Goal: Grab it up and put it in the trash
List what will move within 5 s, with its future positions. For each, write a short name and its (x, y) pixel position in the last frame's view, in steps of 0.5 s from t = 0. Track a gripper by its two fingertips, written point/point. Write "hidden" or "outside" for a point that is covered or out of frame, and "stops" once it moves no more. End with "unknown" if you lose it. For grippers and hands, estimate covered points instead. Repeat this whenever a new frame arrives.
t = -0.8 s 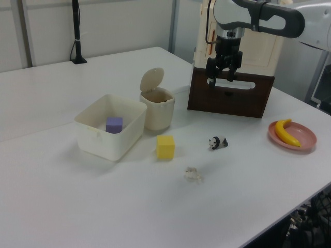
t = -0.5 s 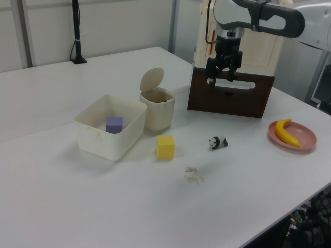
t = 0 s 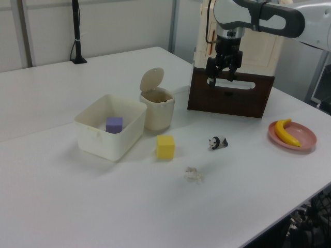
crumpled white paper: (193, 175) (193, 175) (193, 175) (193, 175) (194, 175) (190, 156) (186, 132) (176, 97) (163, 92) hidden hidden
gripper: (229, 81)/(212, 87) (227, 102)/(211, 109) (222, 139)/(208, 148) (210, 162)/(195, 173) (203, 172)/(191, 181) (193, 164)/(192, 165) (187, 136)/(186, 136) (177, 97)/(175, 98) (169, 87)/(162, 90) (175, 85)/(158, 93) (195, 88)/(178, 96)

